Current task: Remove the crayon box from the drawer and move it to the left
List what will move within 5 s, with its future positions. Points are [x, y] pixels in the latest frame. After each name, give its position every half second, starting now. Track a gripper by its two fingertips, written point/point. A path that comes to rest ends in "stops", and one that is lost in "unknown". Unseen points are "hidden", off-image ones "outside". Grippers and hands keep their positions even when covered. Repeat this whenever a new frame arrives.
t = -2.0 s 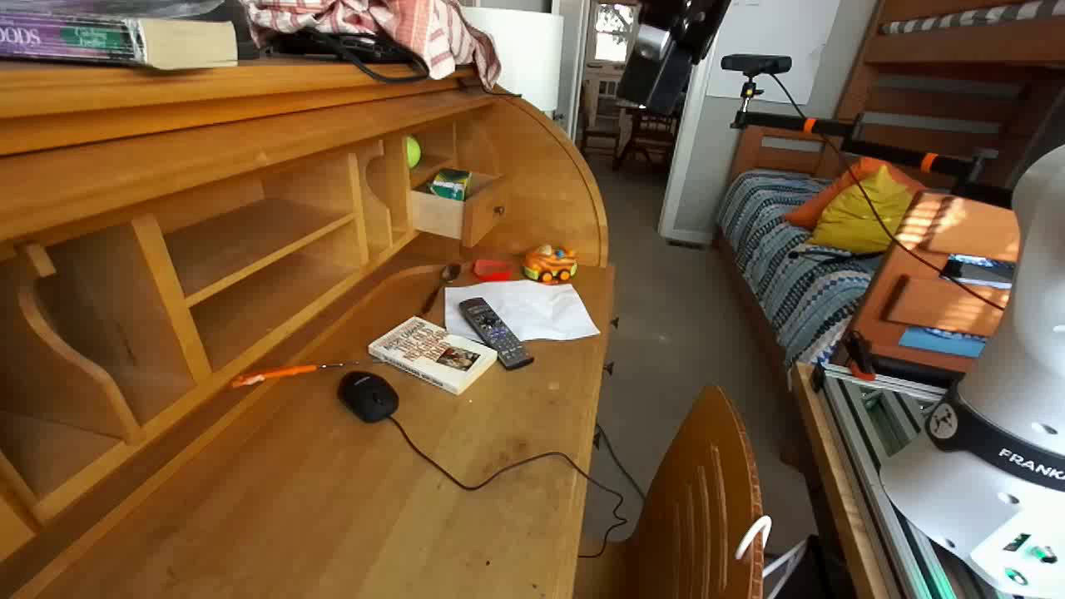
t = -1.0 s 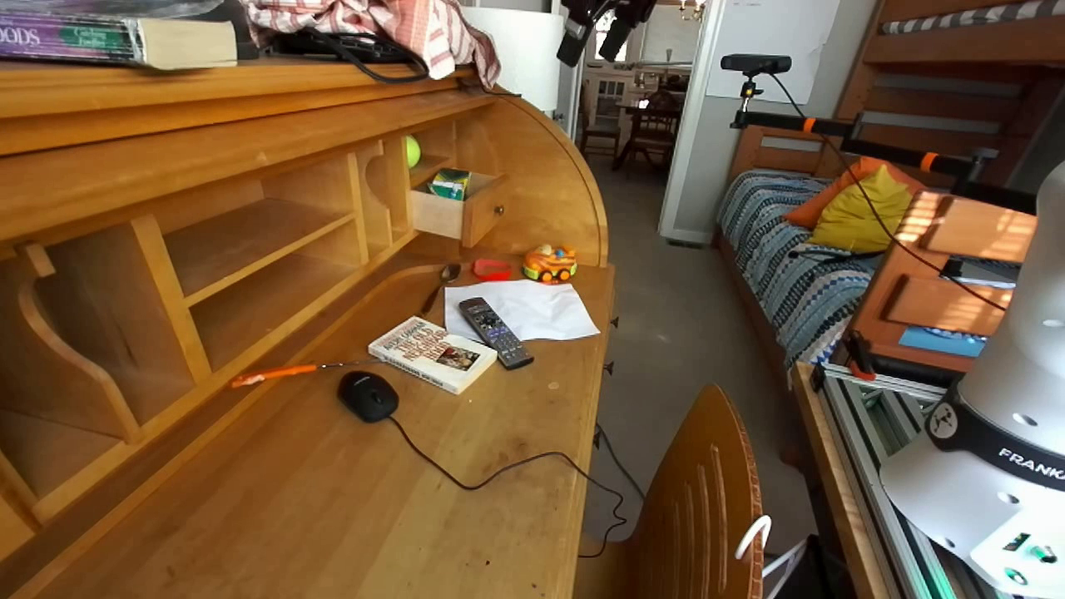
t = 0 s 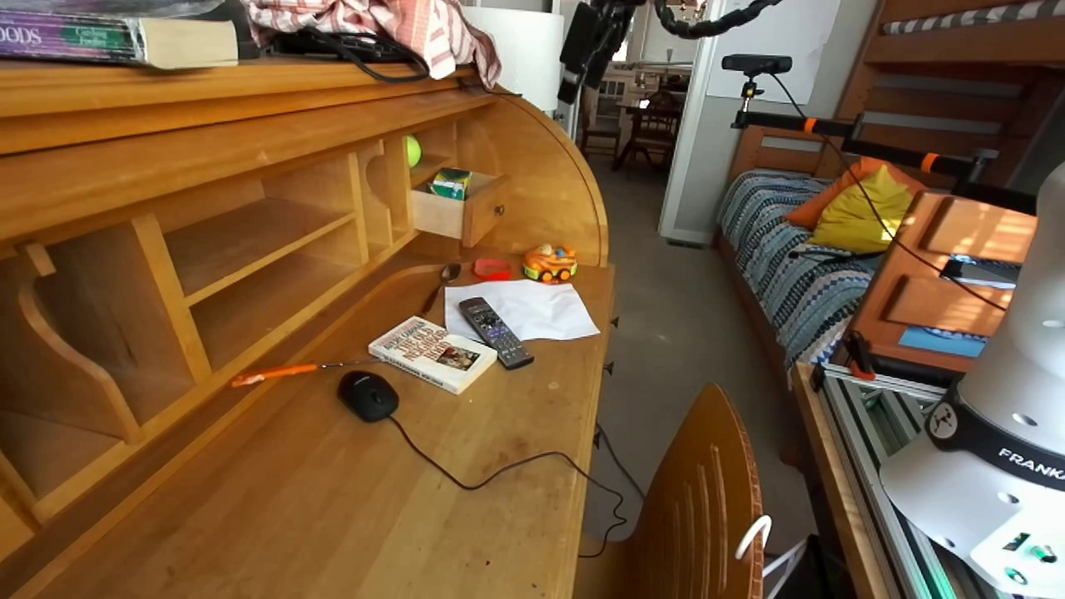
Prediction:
green and yellow crayon box: [453, 191] [453, 191] [453, 191] [453, 191] [453, 191] [453, 191] [452, 191] [451, 191] [455, 181] [464, 161] [480, 149]
gripper: [589, 85]/[566, 100] [573, 130]/[567, 153] [571, 129]/[565, 151] [535, 139]/[530, 164] [479, 161]/[472, 186] [458, 171]/[447, 197] [458, 181]/[448, 201] [450, 185]/[447, 190] [449, 188]/[449, 188] [465, 122]/[465, 122] [469, 98]/[469, 98]

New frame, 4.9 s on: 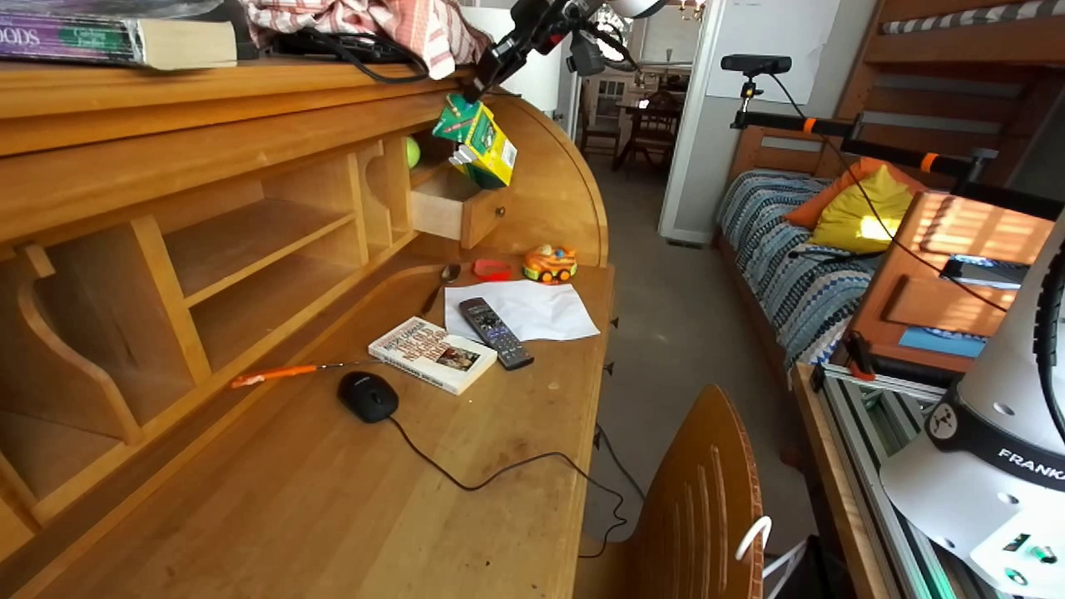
green and yellow crayon box: [478, 143] [497, 186] [517, 228] [570, 285] [582, 312] [560, 373] [523, 439] [507, 463] [520, 459] [518, 460] [498, 482]
gripper: [469, 98]/[469, 99] [475, 110]/[475, 110] [506, 170]/[507, 170] [568, 236]/[568, 236] [577, 272]/[578, 272] [565, 319]/[566, 319] [511, 396]/[512, 396] [494, 410]/[495, 409] [522, 389]/[523, 388] [512, 401]/[513, 400] [479, 464]/[480, 464]

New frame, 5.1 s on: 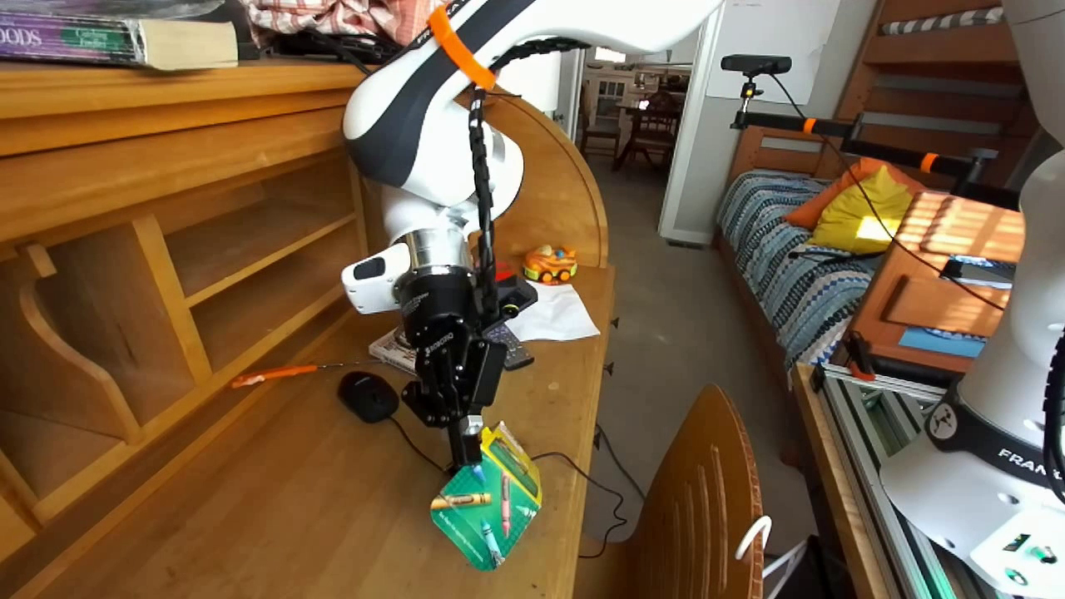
green and yellow crayon box: [493, 488] [500, 459] [489, 461] stops
gripper: [474, 463]/[475, 463] [474, 445]/[475, 445] [486, 435]/[508, 440] [486, 352]/[522, 375] [529, 271]/[543, 296] [543, 255]/[549, 279] [557, 200]/[549, 213] [580, 165]/[570, 176] [547, 186]/[531, 198] [522, 202]/[503, 214] [524, 205]/[508, 217]

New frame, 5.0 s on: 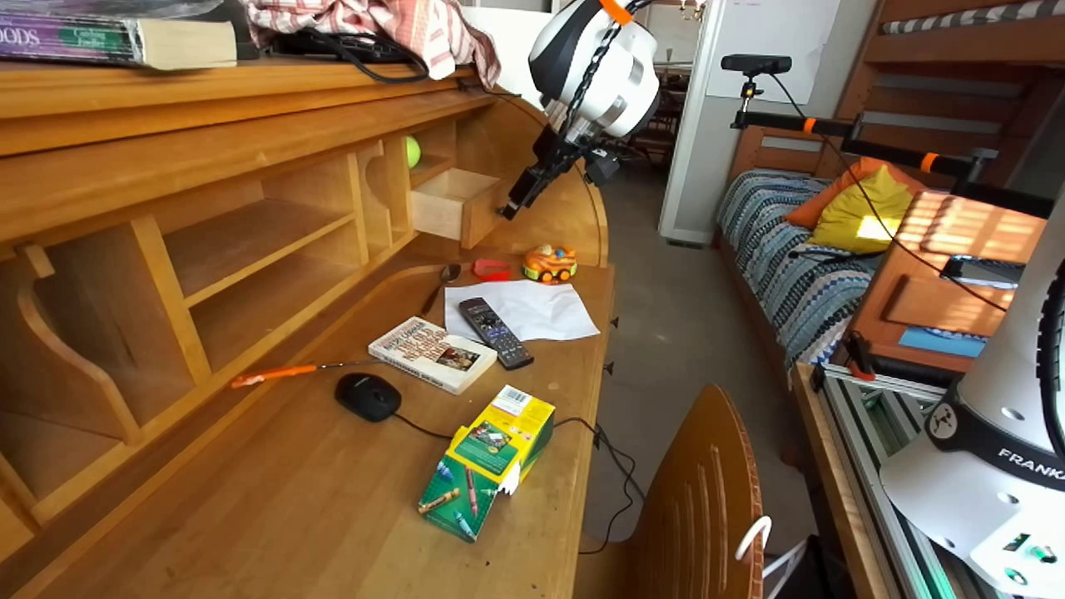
small wooden drawer: [456, 205] [456, 205] [456, 205] [456, 205] [456, 205] [453, 204] [440, 200] [426, 196] [416, 193] stops
gripper: [524, 205]/[508, 217] [523, 206]/[507, 218] [520, 199]/[504, 212] [527, 201]/[514, 217] [528, 197]/[514, 213] [525, 209]/[510, 224] [505, 208]/[491, 224] [479, 195]/[464, 213] [451, 190]/[435, 208] [467, 201]/[449, 218] [530, 237]/[522, 255]

